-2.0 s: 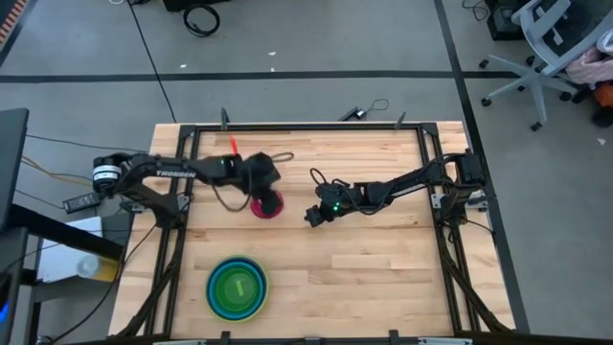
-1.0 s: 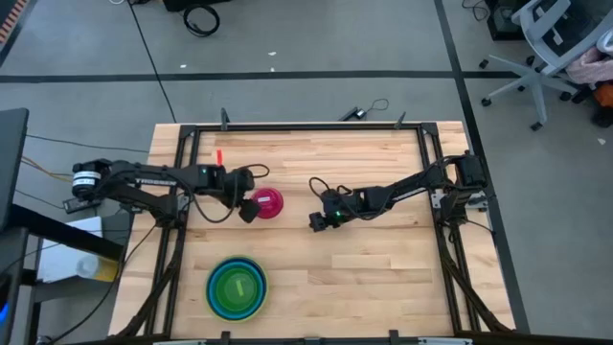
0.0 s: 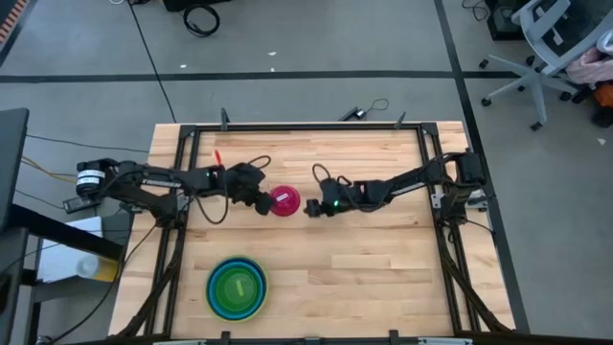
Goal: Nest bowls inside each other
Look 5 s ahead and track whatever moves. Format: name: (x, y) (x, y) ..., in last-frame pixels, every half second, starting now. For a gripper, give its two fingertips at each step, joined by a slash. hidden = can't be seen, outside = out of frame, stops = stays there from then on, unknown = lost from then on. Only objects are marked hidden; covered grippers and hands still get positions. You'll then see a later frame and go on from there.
small pink bowl: (284, 201) (284, 203) (283, 210) (285, 202) (297, 181) (297, 178) (296, 175) (296, 172) (288, 182) (274, 196) (255, 223)
robot's left gripper: (271, 200)/(277, 204) (268, 196)/(280, 202) (279, 198)/(288, 204) (291, 191)/(297, 195) (296, 200)/(300, 201) (296, 207)/(298, 209) (280, 184)/(282, 187) (263, 180)/(268, 184) (263, 180)/(268, 184) (267, 175)/(272, 180) (257, 183)/(257, 184)
robot's right gripper: (304, 213)/(314, 212) (297, 204)/(307, 205) (291, 209)/(300, 208) (288, 207)/(297, 207) (289, 199)/(298, 197) (293, 211)/(302, 209) (308, 173)/(319, 173) (304, 176)/(312, 176) (301, 180)/(302, 180) (290, 177)/(291, 177) (273, 183)/(279, 180)

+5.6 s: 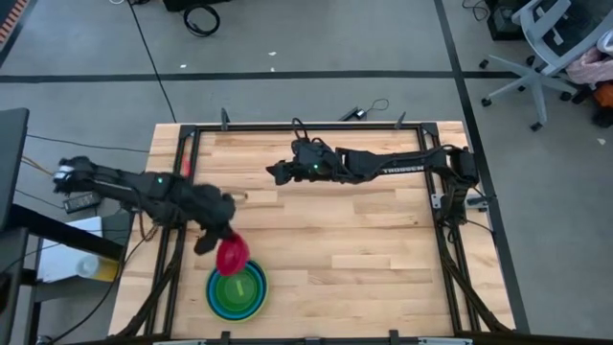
small pink bowl: (232, 255) (229, 278) (236, 290) (236, 291) stops
robot's left gripper: (236, 239)/(236, 239) (233, 265)/(233, 266) (235, 268)/(235, 276) (246, 251)/(248, 262) (240, 260)/(242, 268) (253, 202)/(255, 211) (255, 197)/(256, 201) (242, 196)/(242, 196) (247, 206)/(247, 206) (251, 200)/(251, 200) (244, 199)/(244, 199)
robot's right gripper: (267, 168)/(277, 167) (271, 168)/(281, 165) (272, 183)/(281, 178) (285, 164)/(293, 156) (302, 156)/(310, 147) (311, 154)/(316, 143) (342, 175)/(342, 174) (360, 190)/(360, 190) (375, 191)/(375, 191) (375, 189)/(375, 189) (384, 186)/(384, 186)

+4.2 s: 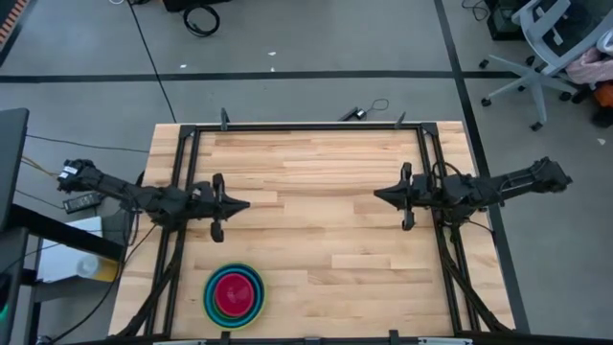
robot's left gripper: (249, 205)/(249, 205) (250, 201)/(250, 201) (239, 198)/(239, 198) stops
robot's right gripper: (374, 192)/(374, 192) (377, 189)/(377, 189) (386, 187)/(386, 187) (391, 189)/(391, 189) (385, 190)/(385, 190) stops

